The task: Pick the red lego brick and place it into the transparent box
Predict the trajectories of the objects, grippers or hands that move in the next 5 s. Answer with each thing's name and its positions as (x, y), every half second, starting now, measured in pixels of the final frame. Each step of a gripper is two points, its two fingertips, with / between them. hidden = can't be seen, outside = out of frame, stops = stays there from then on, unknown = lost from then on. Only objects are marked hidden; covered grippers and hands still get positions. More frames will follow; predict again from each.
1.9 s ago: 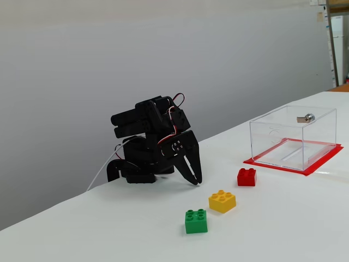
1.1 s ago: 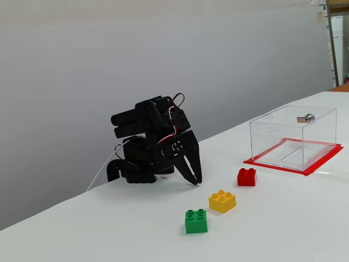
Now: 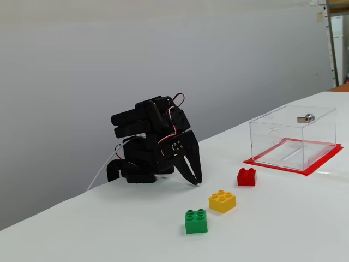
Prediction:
gripper: (188, 186)/(189, 186) (189, 186)/(190, 185) (197, 167)/(198, 167) (218, 148)/(218, 147) (232, 158)/(233, 157) (236, 163)/(236, 162) (238, 167)/(239, 166) (239, 166)/(244, 155) (240, 169)/(243, 158) (239, 177)/(243, 165) (241, 180)/(245, 168)

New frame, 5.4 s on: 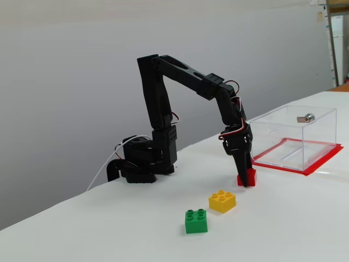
red lego brick: (247, 177) (248, 167) (249, 158) (252, 128) (261, 91) (272, 83) (284, 82) (289, 100) (290, 106) (293, 109) (304, 144)
gripper: (241, 181)/(244, 171) (238, 183)/(240, 177) (243, 167)/(246, 162) (247, 141)/(250, 137) (259, 105)/(262, 102) (269, 94)/(266, 91) (278, 96)/(273, 94) (280, 115)/(274, 112) (280, 118)/(274, 115) (283, 116)/(276, 113) (282, 114)/(267, 109)

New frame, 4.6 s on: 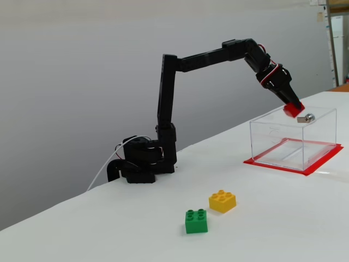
red lego brick: (294, 109) (306, 153) stops
gripper: (283, 116)/(275, 113) (282, 114)/(267, 109) (283, 116)/(277, 114) (287, 102)/(287, 102) (286, 57)/(286, 57) (261, 32)/(261, 32) (226, 73)/(226, 73) (209, 116)/(209, 116) (210, 141)/(210, 141) (206, 176)/(206, 176) (204, 183)/(204, 183)

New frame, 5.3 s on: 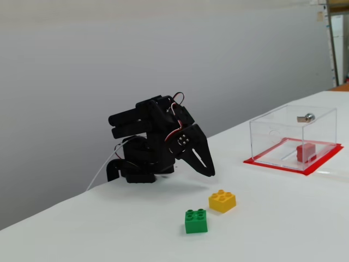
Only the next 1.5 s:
gripper: (199, 184)/(199, 184) (191, 184)/(191, 184) stops

